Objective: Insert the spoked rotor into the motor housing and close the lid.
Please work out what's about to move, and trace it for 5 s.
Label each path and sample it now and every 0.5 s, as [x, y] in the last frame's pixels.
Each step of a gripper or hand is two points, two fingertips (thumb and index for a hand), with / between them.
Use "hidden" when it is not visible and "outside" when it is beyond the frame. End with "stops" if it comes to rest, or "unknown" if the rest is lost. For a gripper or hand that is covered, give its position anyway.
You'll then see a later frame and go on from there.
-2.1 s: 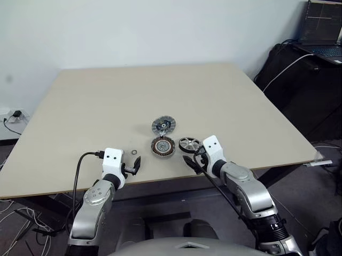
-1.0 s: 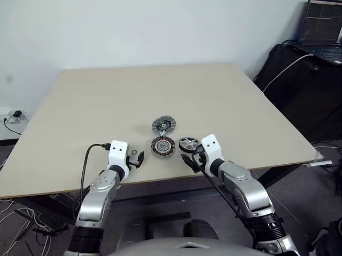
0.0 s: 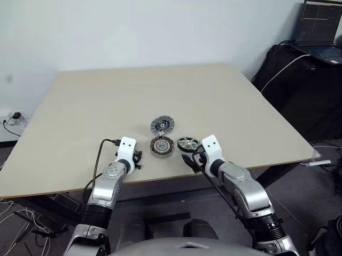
left gripper: [131, 150]/[141, 151] [146, 146]/[152, 147] [162, 141]/[167, 142] [161, 142]/[167, 143] [157, 142]/[164, 143] [141, 149]/[147, 150] [135, 156]/[141, 156] stops
right gripper: [181, 154]/[194, 150] [182, 154]/[194, 150] [182, 154]/[194, 150] [182, 154]/[195, 150] [181, 151]/[191, 147] [166, 142]/[172, 138] [156, 142]/[161, 139] [155, 143]/[160, 140] [156, 143]/[160, 140] [157, 143]/[161, 140] [159, 144]/[163, 141]

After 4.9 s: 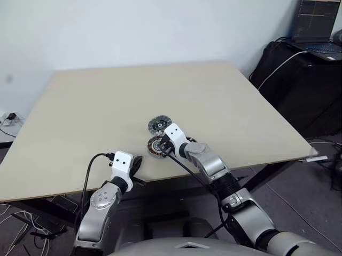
right gripper: [159, 144]/[163, 141] [159, 144]/[163, 141] [162, 145]/[166, 141] [158, 141]/[163, 138] [158, 143]/[161, 140] [157, 144]/[161, 141] [153, 144]/[158, 141] [152, 144]/[157, 141] [153, 144]/[158, 141] [158, 143]/[162, 139] [182, 139]/[186, 135]

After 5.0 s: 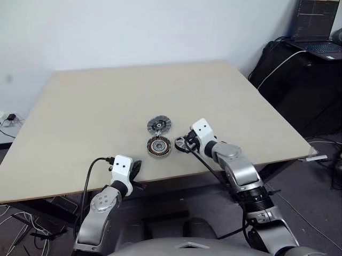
spoked rotor: [186, 145] [186, 145] [186, 145] [186, 145] [186, 145] [186, 145] [186, 145] [186, 145] [183, 143] [179, 140] [173, 139]
right gripper: [182, 139]/[186, 135] [161, 145]/[165, 141] [158, 145]/[161, 141] [170, 142]/[175, 140] [182, 140]/[188, 139] [187, 140]/[192, 139] [187, 141]/[190, 142] [186, 142]/[189, 145] [185, 142]/[188, 146] [183, 141]/[186, 145] [178, 141]/[181, 145]

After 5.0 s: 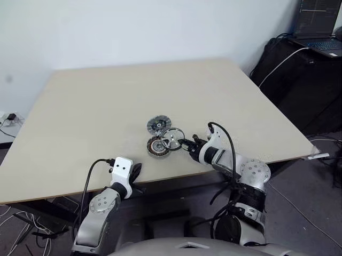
spoked rotor: [173, 139] [159, 142] [159, 144] [160, 145] [159, 145] [159, 146] [159, 146] [159, 146] [160, 146] [161, 146] [164, 147]
round grey motor lid: [160, 125] [160, 125] [160, 125] [160, 125] [160, 125] [160, 125] [160, 125] [160, 125] [161, 125] [162, 125] [170, 127]
right gripper: [178, 141]/[181, 145] [163, 141]/[167, 146] [163, 142]/[167, 147] [164, 140]/[167, 145] [161, 141]/[164, 142] [157, 141]/[161, 139] [160, 143]/[164, 138] [161, 152]/[164, 141] [159, 153]/[162, 139] [160, 152]/[163, 139] [161, 153]/[167, 142]

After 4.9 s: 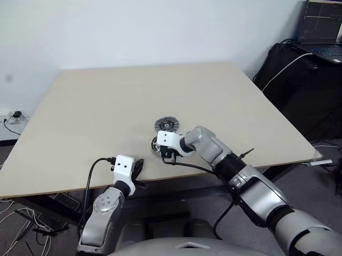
spoked rotor: [163, 146] [168, 152] [163, 148] [158, 147] stops
motor housing with copper coils: [163, 148] [168, 154] [163, 150] [158, 150] stops
round grey motor lid: [167, 125] [183, 136] [180, 134] hidden [173, 136] [173, 136] [173, 136] [174, 136] [166, 138] [157, 140] [157, 141]
right gripper: [161, 152]/[166, 140] [162, 156]/[171, 146] [154, 149]/[162, 142] [142, 142]/[150, 137] [153, 116]/[159, 110] [185, 111]/[193, 107] [194, 115]/[202, 112] [178, 134]/[185, 130] [167, 141]/[172, 137] [159, 144]/[162, 140] [157, 136]/[162, 132]

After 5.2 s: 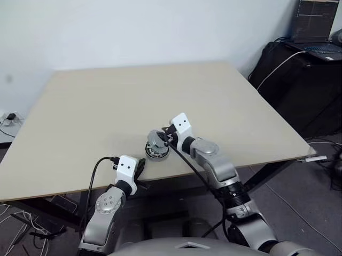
round grey motor lid: [158, 141] [157, 147] [157, 145] [164, 139] [175, 132] [173, 135] [170, 137] [169, 138] [160, 143] stops
right gripper: [157, 133]/[162, 128] [155, 142]/[159, 139] [147, 140]/[152, 136] [141, 139]/[146, 134] [140, 140]/[145, 134] [141, 135]/[145, 130] [184, 130]/[188, 125] [173, 135]/[179, 132] [160, 141]/[165, 138] [156, 148]/[164, 140] [154, 151]/[167, 137]
human hand: outside [282, 178]/[278, 174] [185, 133]/[178, 130] [163, 132]/[156, 128] [176, 130]/[170, 124] [229, 140]/[220, 132] outside outside outside outside outside

